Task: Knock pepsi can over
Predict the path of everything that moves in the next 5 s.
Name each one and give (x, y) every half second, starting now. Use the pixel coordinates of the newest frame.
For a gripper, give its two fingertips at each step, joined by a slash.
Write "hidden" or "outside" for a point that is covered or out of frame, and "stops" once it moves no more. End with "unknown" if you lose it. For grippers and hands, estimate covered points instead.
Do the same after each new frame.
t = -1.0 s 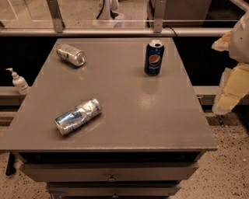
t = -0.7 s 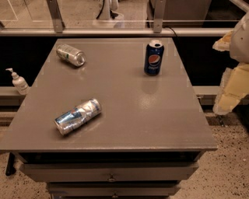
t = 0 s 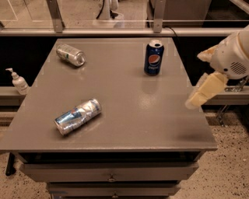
blue Pepsi can: (154, 58) (154, 58) (154, 58) (154, 58) (154, 58) (154, 57) (155, 57) (153, 55) (150, 54) (145, 60) (145, 68)
robot gripper with yellow fingers: (188, 106)/(198, 56) (161, 92)/(178, 53) (148, 77)/(171, 43) (146, 70)/(174, 39) (144, 67)/(168, 43) (143, 65)/(160, 47) (146, 61)/(156, 51) (144, 62)/(154, 49) (142, 62)/(151, 47) (140, 70)/(144, 52) (145, 80)/(143, 60)

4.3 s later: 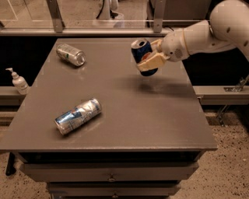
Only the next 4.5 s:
blue Pepsi can: (144, 57) (145, 65) (146, 73) (148, 80) (152, 83) (155, 86) (157, 88) (158, 92) stops
robot gripper with yellow fingers: (139, 67)/(144, 50) (143, 77)/(143, 57) (148, 86)/(142, 65) (153, 93)/(143, 72) (161, 95)/(146, 76) (165, 97)/(146, 80) (168, 99)/(145, 84) (188, 102)/(136, 73) (189, 103)/(137, 72) (196, 104)/(158, 61)

